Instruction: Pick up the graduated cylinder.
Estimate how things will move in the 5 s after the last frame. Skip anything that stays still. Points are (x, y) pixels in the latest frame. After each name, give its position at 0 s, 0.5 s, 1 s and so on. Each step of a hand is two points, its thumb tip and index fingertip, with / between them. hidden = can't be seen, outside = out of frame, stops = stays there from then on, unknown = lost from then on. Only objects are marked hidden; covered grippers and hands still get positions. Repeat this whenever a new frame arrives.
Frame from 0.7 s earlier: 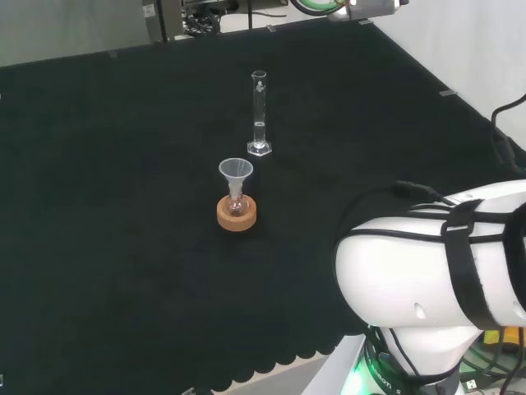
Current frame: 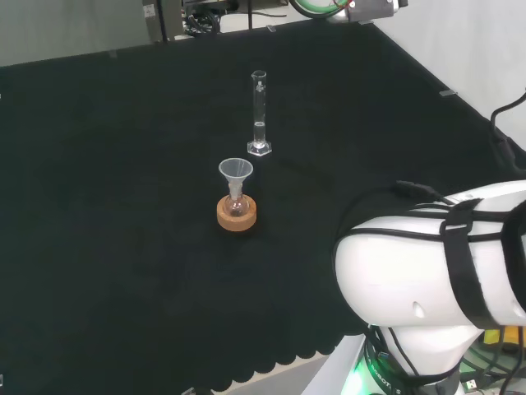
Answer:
robot hand: outside outside (270, 26)/(283, 2) (271, 48)/(281, 22) (273, 59)/(283, 30) (271, 65)/(279, 33) (271, 82)/(279, 46) (273, 98)/(279, 60) (268, 108)/(270, 70) (263, 112)/(263, 76) (258, 115)/(256, 80)

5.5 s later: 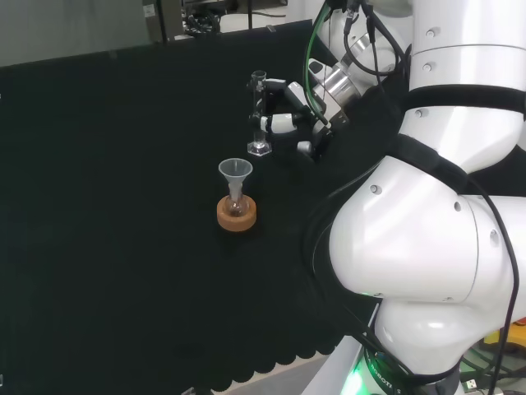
robot hand: (253, 118)/(250, 85) (253, 118)/(250, 86) (253, 118)/(249, 86) (252, 118)/(248, 88) (251, 118)/(246, 92) (250, 118)/(244, 97) (250, 119)/(244, 97) (253, 116)/(246, 94) (253, 115)/(248, 96) (250, 112)/(247, 102) (253, 108)/(251, 98)

